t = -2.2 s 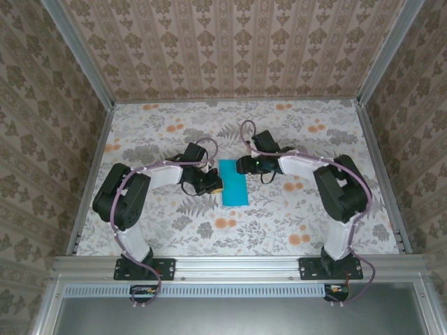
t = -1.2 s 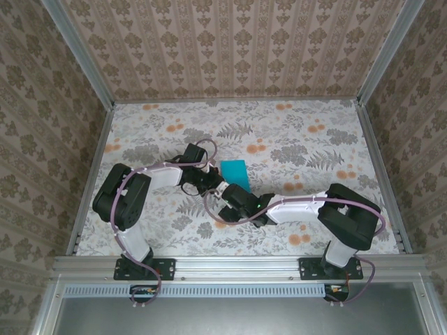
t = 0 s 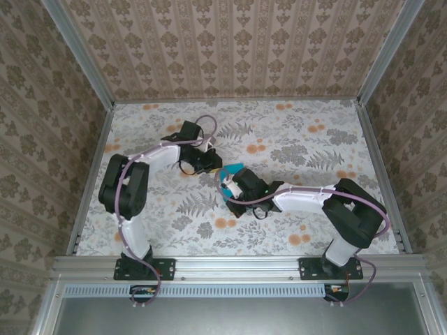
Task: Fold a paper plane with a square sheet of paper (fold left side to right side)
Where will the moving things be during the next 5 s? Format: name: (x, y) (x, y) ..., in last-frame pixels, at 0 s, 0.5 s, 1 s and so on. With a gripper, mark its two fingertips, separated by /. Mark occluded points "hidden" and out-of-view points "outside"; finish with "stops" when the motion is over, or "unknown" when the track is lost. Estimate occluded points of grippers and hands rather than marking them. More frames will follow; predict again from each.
robot's left gripper: (222, 169)/(223, 169) (232, 178)/(233, 178) stops
robot's right gripper: (229, 204)/(229, 204) (229, 204)/(229, 204) (235, 199)/(235, 198) (243, 193)/(243, 193) stops

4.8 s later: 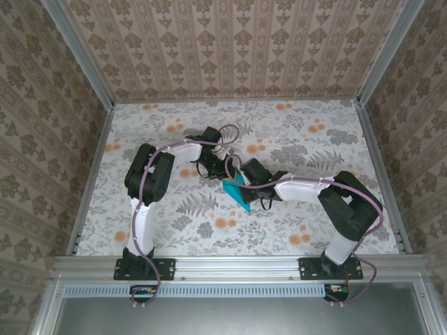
robot's left gripper: (234, 180)/(234, 180) (234, 180)/(234, 180) (234, 180)/(235, 180) (224, 167)/(228, 166) (224, 182)/(225, 181) (232, 188)/(233, 188) (230, 193)/(231, 193) stops
robot's right gripper: (245, 191)/(245, 191) (245, 191)/(245, 191) (245, 192)/(245, 192) (244, 192)/(245, 192) (244, 193)/(244, 193) (244, 193)/(244, 193) (244, 193)/(244, 193) (244, 192)/(245, 192) (247, 185)/(253, 184) (234, 199)/(237, 199) (234, 201)/(237, 201)

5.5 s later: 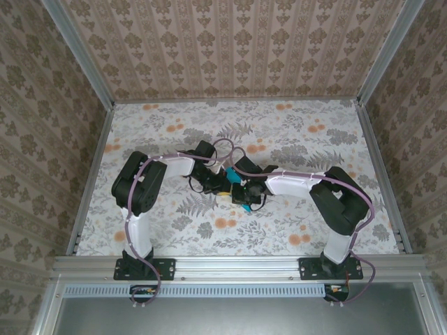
robot's right gripper: (236, 201)/(237, 202) (238, 203)/(239, 203) (240, 203)/(241, 204) (244, 206)/(246, 207) (248, 209)/(250, 210) (255, 214)/(256, 214) (243, 201)/(245, 202) (244, 206)/(244, 206) stops

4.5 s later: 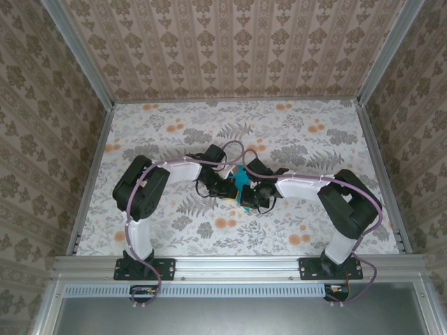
robot's left gripper: (236, 199)/(236, 199) (235, 199)/(235, 199) (229, 194)/(229, 194) (220, 186)/(220, 186) (209, 179)/(214, 178) (211, 190)/(218, 186) (218, 194)/(225, 190) (225, 192)/(230, 189) (230, 184)/(232, 182) (231, 179)/(234, 178) (231, 179)/(234, 178)
robot's right gripper: (244, 206)/(244, 206) (245, 206)/(245, 206) (245, 206)/(245, 206) (245, 206)/(245, 206) (244, 192)/(256, 193) (243, 190)/(255, 188) (249, 191)/(250, 191) (250, 191)/(252, 190) (248, 186)/(259, 182) (241, 203)/(252, 196) (244, 201)/(250, 197)

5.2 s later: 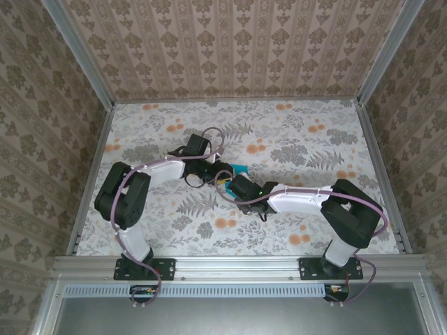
robot's left gripper: (228, 180)/(234, 177) (218, 177)/(224, 174) (227, 188)/(233, 185) (231, 186)/(237, 183) stops

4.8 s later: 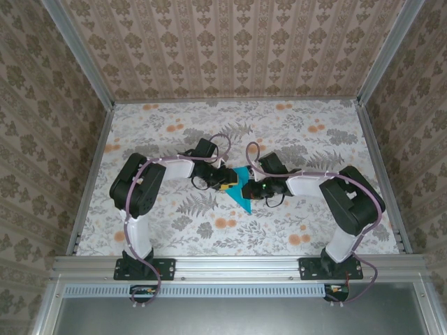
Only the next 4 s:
robot's left gripper: (231, 186)/(237, 183) (231, 186)/(237, 183) (231, 186)/(237, 183) (231, 186)/(237, 183) (231, 186)/(237, 183) (231, 186)/(237, 183) (231, 186)/(237, 183) (231, 186)/(237, 183) (235, 171)/(239, 170)

